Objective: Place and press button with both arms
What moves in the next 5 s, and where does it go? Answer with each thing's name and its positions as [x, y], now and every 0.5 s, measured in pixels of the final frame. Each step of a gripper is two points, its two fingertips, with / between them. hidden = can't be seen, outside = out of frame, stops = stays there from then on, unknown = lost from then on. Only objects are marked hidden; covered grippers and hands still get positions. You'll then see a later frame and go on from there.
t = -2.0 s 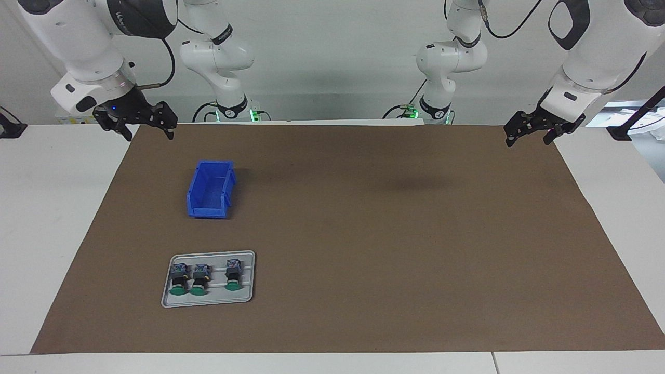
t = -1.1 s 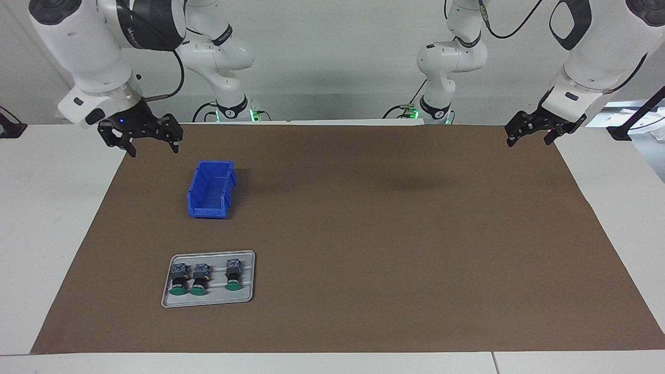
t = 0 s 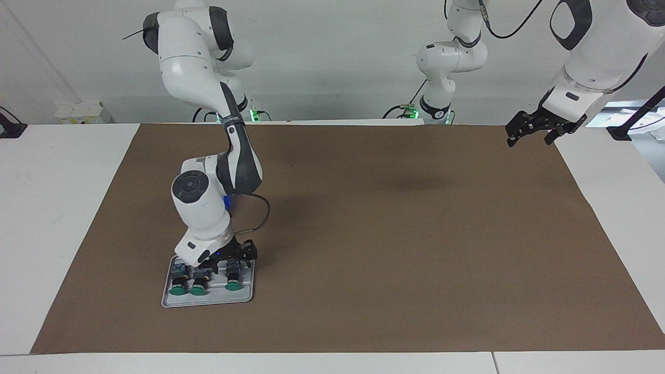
green-capped push button: [233, 274] [233, 274] [248, 265] [278, 247] [330, 218] [342, 214] stops
robot's left gripper: [512, 143]/[547, 141] [512, 143]/[547, 141] [512, 143]/[547, 141] [512, 143]/[547, 141] [512, 143]/[547, 141] [513, 144]/[547, 141] [513, 144]/[547, 141] [513, 144]/[547, 141] [513, 145]/[546, 140] [492, 149]/[519, 136] [443, 159]/[465, 141]
robot's right gripper: [217, 271]/[247, 266] [221, 274]/[243, 270] [225, 270]/[239, 268] [281, 239]/[294, 241] [331, 211]/[342, 217] [345, 209]/[347, 220] [343, 211]/[343, 222] [342, 205]/[344, 224] [298, 189]/[306, 214] [219, 165]/[240, 187] [157, 146]/[189, 157]

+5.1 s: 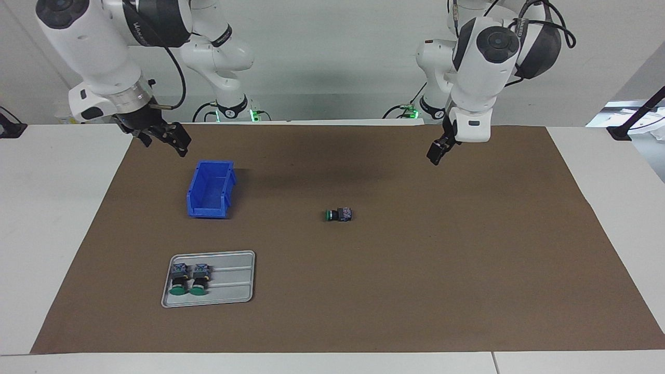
robot's left gripper: [436, 163]/[457, 144] [395, 186]/[408, 164] [364, 199]/[373, 177] [339, 208]/[347, 185] [336, 219]/[340, 195] [336, 225]/[339, 202] [335, 225]/[337, 210] [335, 224]/[336, 212] [333, 224]/[334, 213] [333, 224]/[334, 214] [350, 228]/[349, 217]
robot's right gripper: [149, 144]/[182, 153] [121, 138]/[157, 140] stops

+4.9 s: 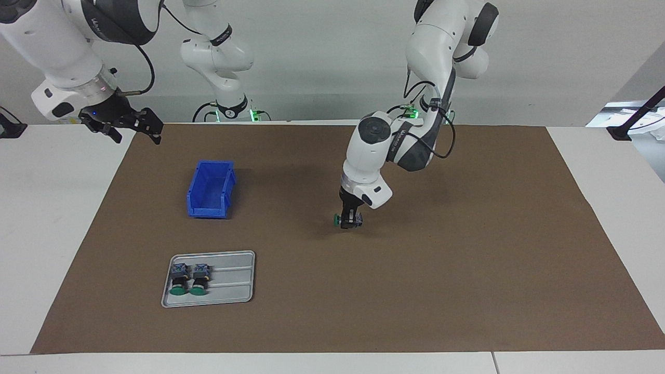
green-capped push button: [348, 220] [353, 219] [355, 220] [357, 221] [359, 219] [361, 214] [363, 212] [361, 210] stops
robot's left gripper: [345, 228]/[345, 217] [355, 225]/[354, 214] [351, 229]/[351, 217] [355, 229]/[355, 218] [353, 227]/[352, 216] [358, 220]/[357, 208] [363, 219]/[363, 208] [356, 215]/[355, 205] [352, 211]/[351, 201] [357, 212]/[355, 202] [359, 212]/[356, 203]

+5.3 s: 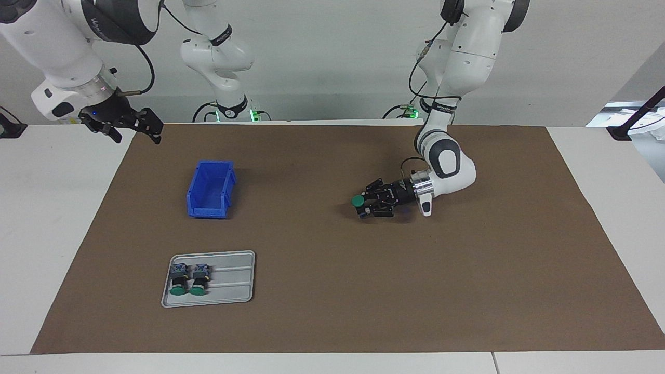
robot's left gripper: [359, 212]/[356, 203] [358, 212]/[355, 203] [356, 211]/[353, 202] [356, 212]/[354, 203] [356, 212]/[354, 203] [358, 213]/[355, 203] [364, 219]/[358, 197] [369, 214]/[362, 192] [376, 202]/[371, 180] [396, 200]/[398, 180] [380, 193]/[396, 179]
robot's right gripper: [121, 140]/[157, 141] [121, 140]/[157, 141] [121, 140]/[157, 141] [121, 140]/[157, 141] [121, 140]/[157, 141] [121, 140]/[157, 141] [121, 140]/[157, 141] [121, 140]/[157, 141] [121, 140]/[157, 141] [124, 138]/[160, 138] [197, 143]/[211, 142]

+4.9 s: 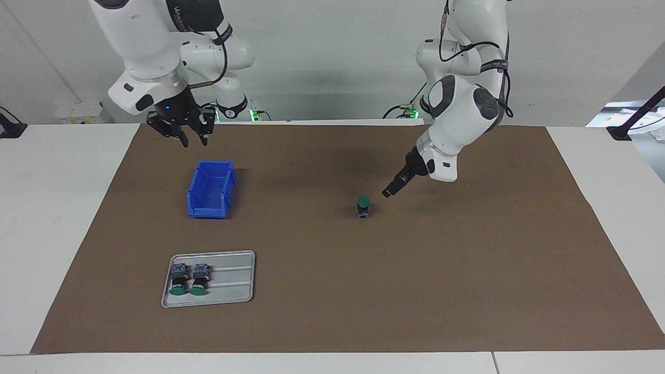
robot's left gripper: [387, 195]/[400, 179] [370, 189]/[390, 180] [370, 200]/[373, 198] [365, 201]/[366, 201] [364, 201]/[364, 201] [364, 202]/[364, 202] [368, 197]/[369, 197] [403, 198]/[421, 190] [467, 184]/[494, 176] [500, 159]/[529, 152] [515, 141]/[546, 135]
robot's right gripper: [184, 144]/[203, 143] [186, 144]/[207, 142] [174, 143]/[205, 142] [174, 143]/[206, 142] [173, 144]/[206, 143] [170, 144]/[204, 143] [169, 144]/[205, 143] [190, 146]/[227, 142] [296, 157]/[330, 156] [349, 191]/[380, 190] [353, 212]/[381, 209]

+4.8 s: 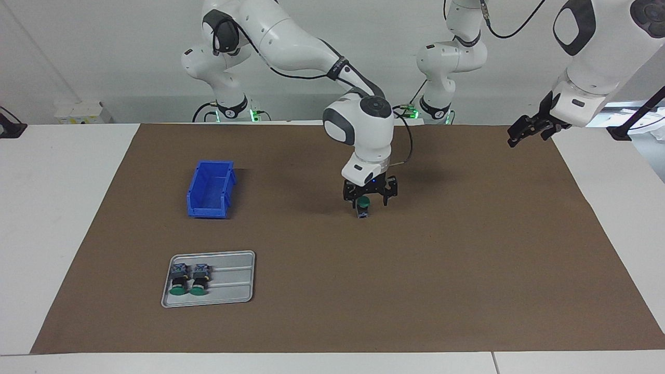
green-capped push button: [363, 207] [363, 207] [362, 204] [328, 200] [250, 178] [212, 176] [206, 182] [205, 187] [210, 194] stops
robot's right gripper: [355, 207]/[383, 205] [349, 213]/[373, 211] [356, 208]/[366, 207] [321, 202]/[333, 202] [239, 176]/[252, 175] [191, 179]/[203, 178] [198, 186]/[210, 185] [200, 187]/[211, 186] [202, 190]/[215, 190] [194, 190]/[215, 189] [163, 162]/[199, 162]

